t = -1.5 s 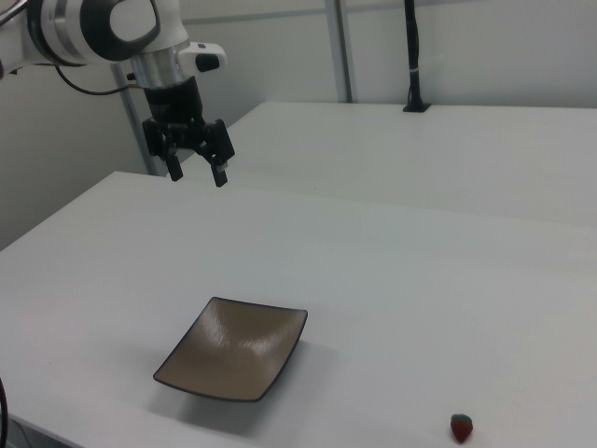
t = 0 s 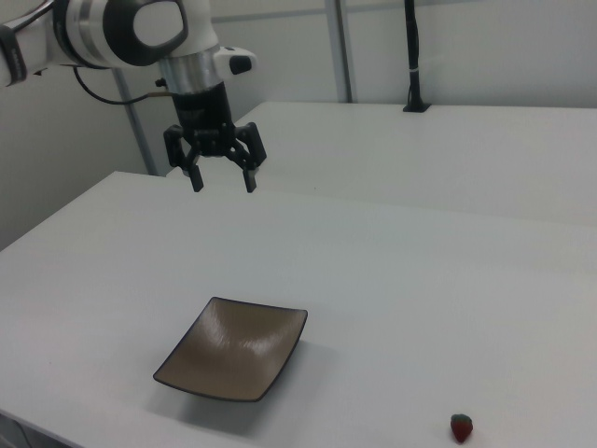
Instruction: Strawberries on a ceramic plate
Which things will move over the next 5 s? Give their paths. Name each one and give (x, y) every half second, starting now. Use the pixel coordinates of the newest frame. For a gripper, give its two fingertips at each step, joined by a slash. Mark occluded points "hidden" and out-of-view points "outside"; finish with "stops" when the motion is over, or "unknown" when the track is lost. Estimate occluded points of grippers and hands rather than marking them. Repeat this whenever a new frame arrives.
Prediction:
red strawberry: (461, 428) (461, 428) (461, 428) (461, 428) (461, 428) (459, 428) (457, 428) (451, 418) (440, 394) (368, 351) (295, 308)
gripper: (250, 190)/(201, 190) (290, 209)/(238, 209) (358, 242)/(300, 247) (410, 302)/(352, 308) (455, 365)/(397, 373) (477, 407)/(418, 417) (478, 423)/(433, 433) (470, 433)/(450, 438) (456, 402)/(435, 406) (374, 326)/(354, 329) (289, 282)/(269, 283)

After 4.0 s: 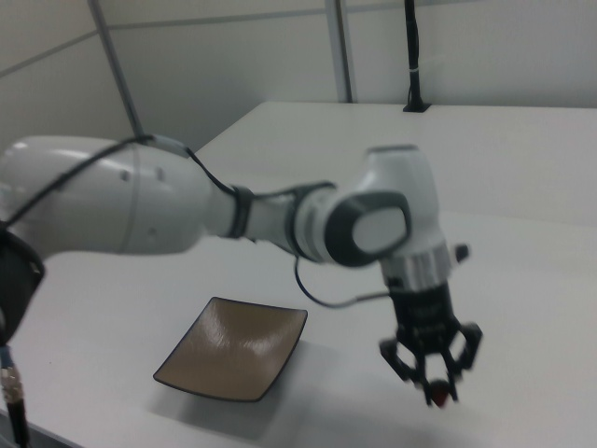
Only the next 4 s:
red strawberry: (439, 393) (366, 350) (292, 307) (224, 270) (226, 313) (231, 329) (236, 337) (241, 345) (241, 346)
gripper: (454, 399)/(433, 403) (371, 324)/(351, 327) (285, 281)/(266, 281) (231, 278)/(214, 277) (233, 322)/(218, 320) (239, 347)/(223, 344) (257, 323)/(214, 316) (231, 223)/(187, 222) (197, 196)/(155, 189)

